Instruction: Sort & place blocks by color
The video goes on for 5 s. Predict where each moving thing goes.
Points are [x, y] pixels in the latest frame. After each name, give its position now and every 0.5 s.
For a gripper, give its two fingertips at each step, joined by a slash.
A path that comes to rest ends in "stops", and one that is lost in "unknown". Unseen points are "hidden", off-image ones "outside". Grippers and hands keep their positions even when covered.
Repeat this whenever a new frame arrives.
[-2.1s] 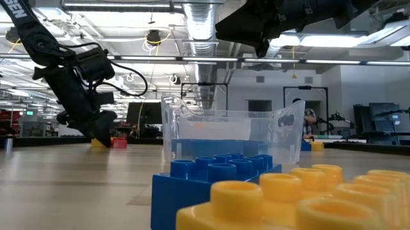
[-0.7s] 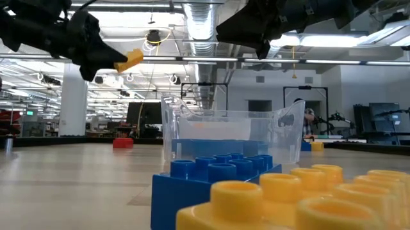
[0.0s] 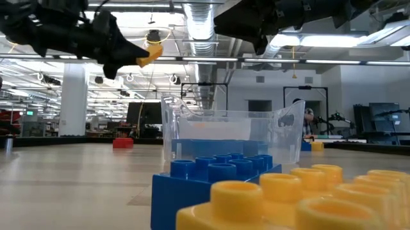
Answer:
blue block: [303, 146] [303, 146] [303, 146] [303, 146] [303, 146] [303, 146] [303, 146] [303, 146] [302, 143] [299, 130] [278, 77]
robot's left gripper: [147, 61]/[148, 57] [183, 91]/[185, 88] [202, 107]/[206, 104] [194, 87]/[199, 81] [161, 43]/[159, 33] [144, 41]/[143, 31] [144, 39]/[143, 30] [145, 40]/[143, 30] [145, 41]/[143, 32] stops
robot's right gripper: [214, 23]/[215, 32] [214, 23]/[215, 31] [214, 24]/[215, 33] [215, 26]/[216, 35] [216, 28]/[217, 36] [238, 65]/[242, 70] [276, 107]/[284, 110] [286, 131]/[302, 133] [292, 151]/[309, 151] [297, 146]/[303, 146] [275, 82]/[278, 88]

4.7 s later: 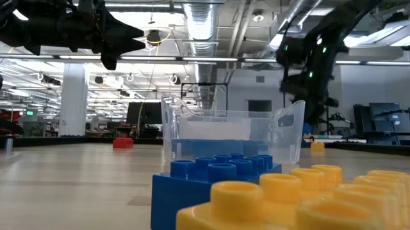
blue block: [297, 125] [265, 45] [242, 59] [236, 88] [230, 117] [225, 140] stops
robot's left gripper: [144, 44]/[143, 34] [144, 45]/[143, 35] [144, 52]/[143, 42] stops
robot's right gripper: [296, 129]/[302, 130] [268, 46]/[270, 55] [248, 62]/[250, 71] [235, 88]/[241, 101] [244, 70]/[252, 82] [269, 87]/[278, 92] [289, 101]/[299, 106] [290, 107]/[301, 112] [293, 111]/[305, 114] [308, 118]/[325, 121] [306, 135]/[334, 138]

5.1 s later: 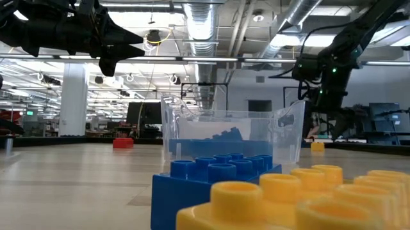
yellow block: [317, 146] [318, 146] [323, 143] [271, 95] hidden hidden hidden hidden hidden hidden hidden
red block: [123, 143] [123, 143] [123, 143] [123, 143] [123, 143] [123, 143] [123, 143] [124, 143] [127, 143] [140, 96] [134, 2]
robot's left gripper: [144, 51]/[143, 41] [144, 51]/[143, 41] [144, 52]/[143, 41] [144, 50]/[143, 41] [144, 52]/[142, 42] [141, 67]/[140, 58] [123, 104]/[129, 102] [122, 130]/[139, 127] [124, 149]/[134, 151] [157, 98]/[159, 95] outside
robot's right gripper: [305, 137]/[333, 140] [310, 150]/[334, 153] [318, 145]/[327, 146] [264, 92]/[270, 97] [226, 95]/[236, 101] [218, 76]/[231, 85] [223, 42]/[236, 54] [223, 44]/[236, 55] [224, 42]/[237, 53] [223, 40]/[236, 51] outside

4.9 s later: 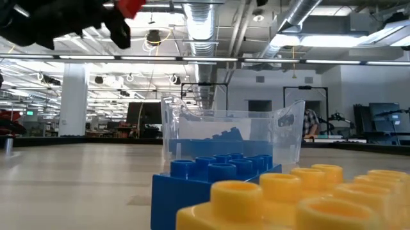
red block: [132, 3] [144, 0] [156, 0] [160, 8] [156, 8] [154, 4] [151, 1] [152, 0] [151, 8] [161, 28] [285, 17]
robot's left gripper: outside outside outside [172, 7]/outside [169, 4]/outside outside outside outside [168, 3]/outside [164, 18]/outside [159, 27]/[156, 7]
robot's right gripper: outside outside/[176, 20] outside/[164, 18] [150, 30]/[164, 49] [150, 17]/[164, 39] [149, 0]/[161, 25] outside/[156, 14] outside/[154, 12] [147, 6]/[151, 16] [153, 32]/[158, 40] [254, 33]/[255, 43]

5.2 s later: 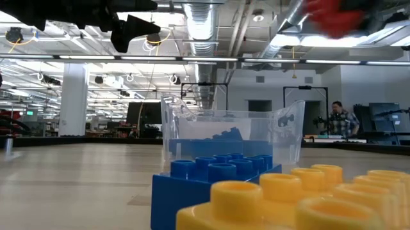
robot's left gripper: [159, 27]/[156, 7] [159, 28]/[156, 8] [159, 28]/[156, 8] [158, 36]/[155, 18] [156, 40]/[152, 20] [155, 38]/[149, 17] [155, 37]/[149, 16] [152, 28]/[139, 5] [143, 17]/outside [69, 49]/outside outside
robot's right gripper: [338, 14]/[335, 29] outside outside outside outside outside/[189, 1] outside/[189, 1] outside/[189, 1] outside/[189, 2] outside outside/[211, 16]

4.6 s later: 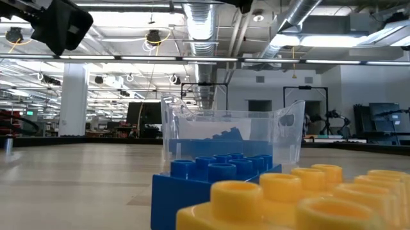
yellow block: [304, 208] [304, 208] [304, 208] [305, 208] [305, 209] [315, 203] [270, 85] [216, 67] hidden hidden hidden
blue block: [216, 195] [216, 195] [216, 195] [216, 195] [217, 195] [215, 193] [196, 191] [192, 190] stops
robot's left gripper: [63, 50]/outside outside outside outside outside outside outside outside outside outside outside
robot's right gripper: outside outside/[226, 17] [357, 6]/[273, 80] outside/[278, 120] outside outside [318, 94]/[296, 92] [224, 68]/[228, 66] [221, 106]/[226, 107] [223, 105]/[230, 107] [225, 63]/[225, 74]

